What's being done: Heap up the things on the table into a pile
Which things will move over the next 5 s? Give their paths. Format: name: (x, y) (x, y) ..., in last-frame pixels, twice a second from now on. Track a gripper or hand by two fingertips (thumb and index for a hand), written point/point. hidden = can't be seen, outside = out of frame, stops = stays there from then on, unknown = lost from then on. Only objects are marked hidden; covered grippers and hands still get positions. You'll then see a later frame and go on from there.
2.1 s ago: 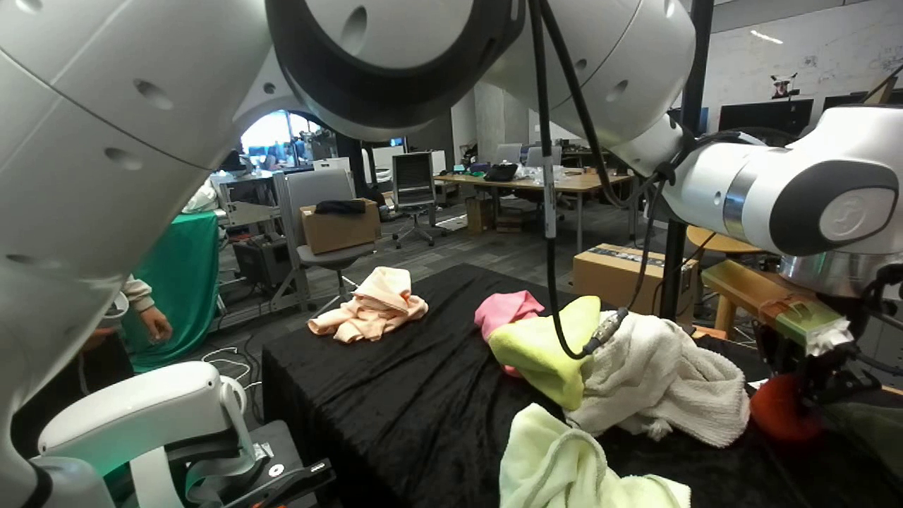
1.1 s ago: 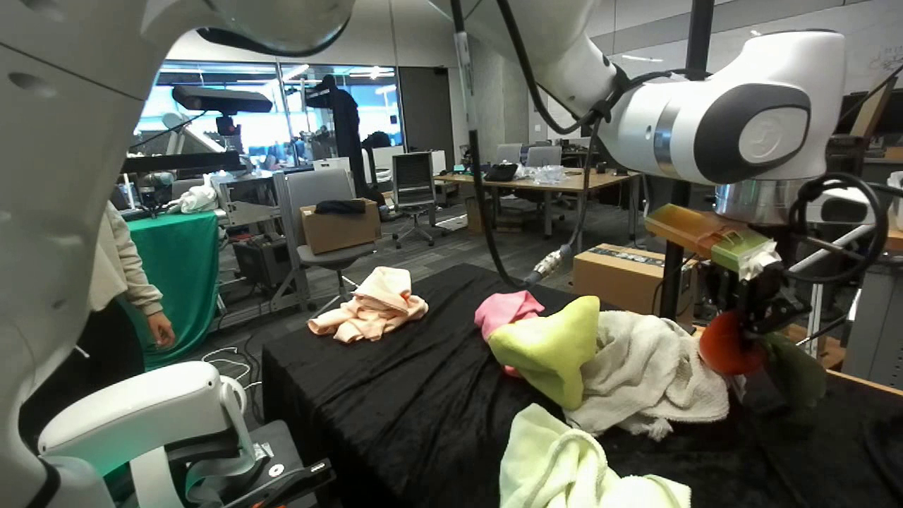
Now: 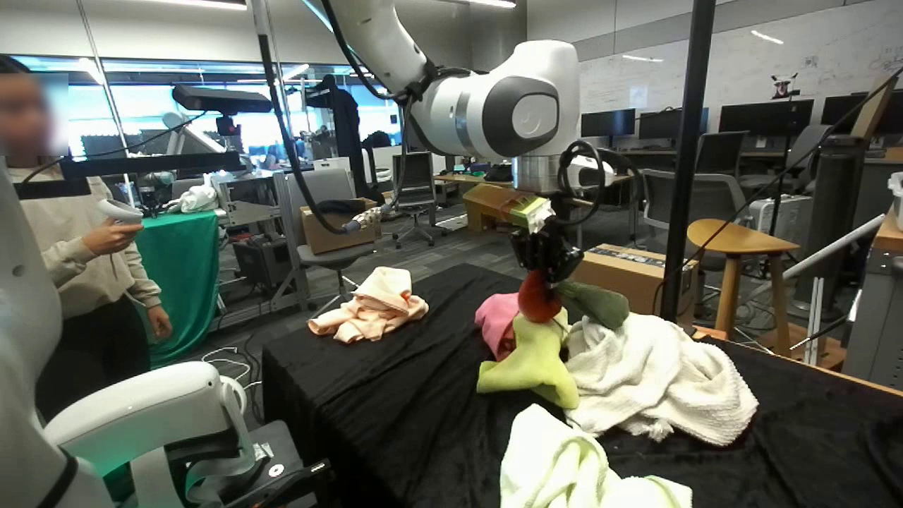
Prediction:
red plush vegetable with green leaves: (570, 301) (538, 302) (546, 317) (556, 323) (555, 323) (554, 323) (553, 323) (553, 323) hidden hidden hidden
hand on the left: (117, 219)/(142, 227) (131, 240)/(155, 245) (131, 252)/(152, 257) (116, 236)/(142, 241) outside outside outside outside outside outside outside
gripper: (549, 300)/(541, 296) (516, 303)/(509, 300) (526, 326)/(519, 322) (541, 337)/(523, 328) (559, 315)/(520, 297) (580, 317)/(539, 293) (579, 380)/(542, 341) (577, 441)/(544, 390) (569, 477)/(540, 419) (559, 495)/(532, 435) (564, 495)/(537, 436)

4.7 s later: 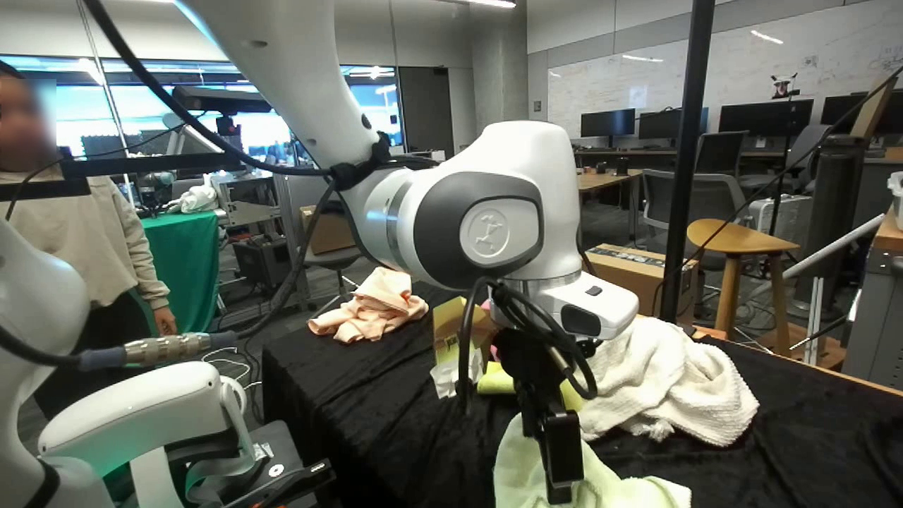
pale green towel: (574, 474) (573, 476) (573, 478) (571, 460) (569, 442) (572, 410) (574, 346) (580, 336) (589, 351) (596, 362) (597, 361)
hand on the left: outside outside outside outside outside (21, 215)/(43, 220) (56, 204)/(89, 207) (98, 220)/(128, 223) (122, 237)/(150, 240) (122, 219)/(151, 223) (127, 193)/(155, 198)
gripper: (561, 496)/(534, 436) (564, 493)/(537, 435) (557, 485)/(539, 444) (545, 466)/(542, 457) (532, 425)/(530, 419) (548, 363)/(545, 358) (543, 294)/(540, 290) (543, 263)/(539, 260) (557, 286)/(553, 284) (578, 311)/(553, 299) (582, 282)/(539, 268)

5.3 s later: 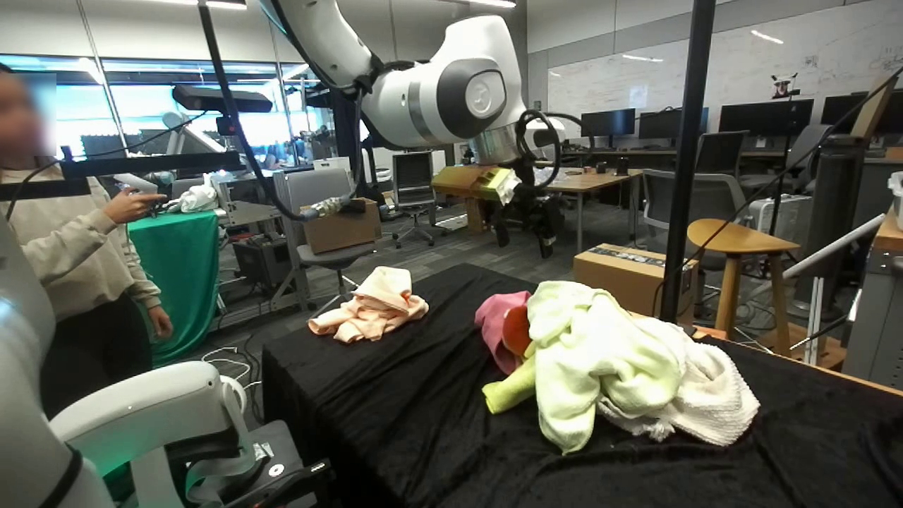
hand on the left: (135, 190)/(164, 196) (147, 200)/(173, 206) (154, 200)/(179, 206) (158, 198)/(184, 205) (167, 198)/(190, 205) (166, 198)/(190, 205) (162, 206)/(188, 213) (158, 212)/(184, 220) (155, 214)/(180, 223) (157, 213)/(179, 223) (162, 208)/(177, 223)
gripper: (547, 255)/(507, 246) (478, 275)/(441, 268) (444, 286)/(407, 280) (425, 281)/(390, 275) (407, 283)/(373, 272) (404, 273)/(372, 260) (403, 281)/(372, 267) (399, 293)/(368, 278) (398, 302)/(367, 287) (397, 303)/(368, 289) (387, 303)/(375, 298)

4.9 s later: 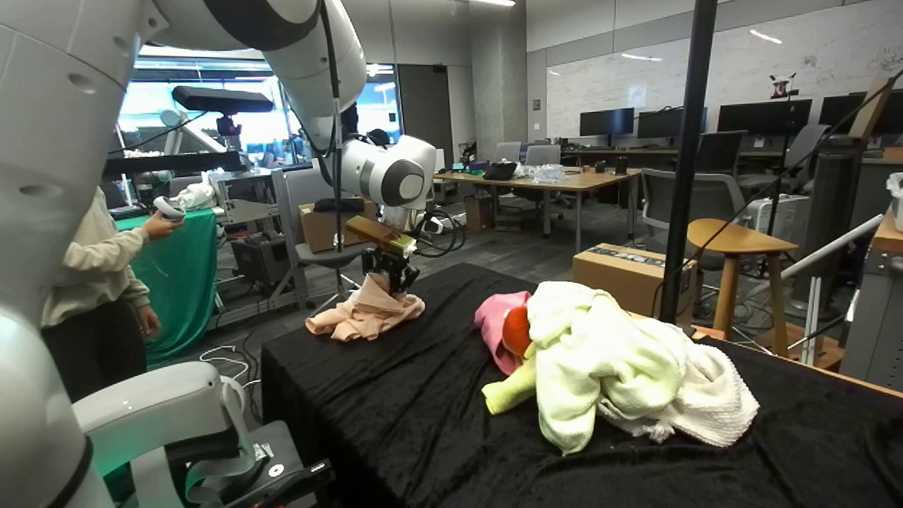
peach cloth: (368, 310) (368, 308) (381, 294) (415, 267) (457, 238) (506, 216) (560, 222) (584, 246) (589, 274) (592, 290) (593, 293)
hand on the left: (161, 210)/(179, 224) (167, 195)/(183, 209) (167, 180)/(185, 193) (163, 166)/(185, 173) (153, 136)/(177, 146) (148, 131)/(173, 140) (127, 164)/(155, 171) (111, 194)/(141, 201) (103, 217)/(133, 224) (99, 219)/(131, 225) (87, 198)/(122, 202)
hand on the right: (145, 333)/(157, 337) (149, 332)/(161, 336) (156, 329)/(167, 333) (161, 327)/(172, 332) (163, 327)/(174, 332) (163, 327)/(174, 332) (161, 329)/(173, 333) stops
gripper: (390, 304)/(373, 296) (388, 293)/(384, 291) (406, 253)/(402, 250) (425, 211)/(421, 207) (448, 175)/(443, 172) (487, 147)/(481, 145) (545, 146)/(538, 146) (594, 199)/(587, 199) (586, 255)/(579, 254) (577, 291)/(562, 286) (589, 288)/(548, 274)

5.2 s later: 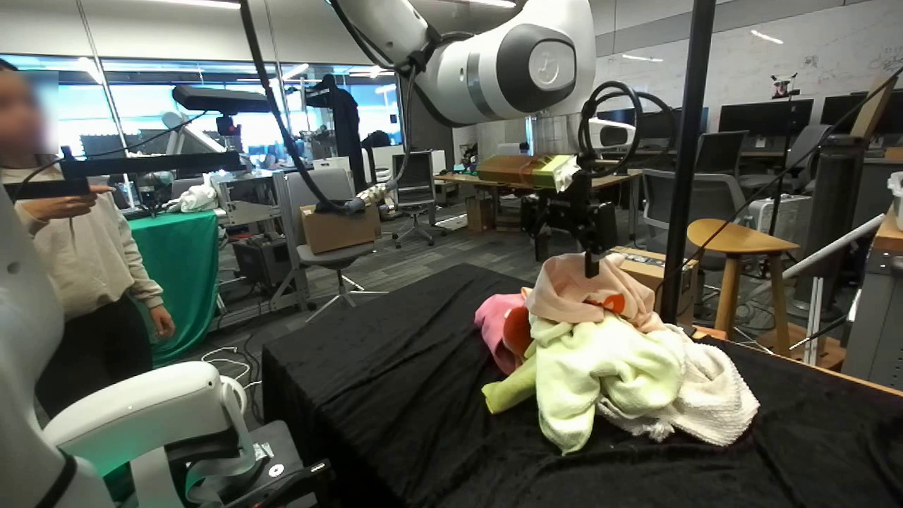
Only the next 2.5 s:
hand on the left: (78, 186)/(114, 189) (23, 150)/(58, 161) outside outside outside outside
gripper: (593, 275)/(545, 261) (576, 237)/(528, 227) (521, 218)/(473, 207) (476, 241)/(428, 221) (484, 262)/(432, 244) (497, 259)/(445, 239)

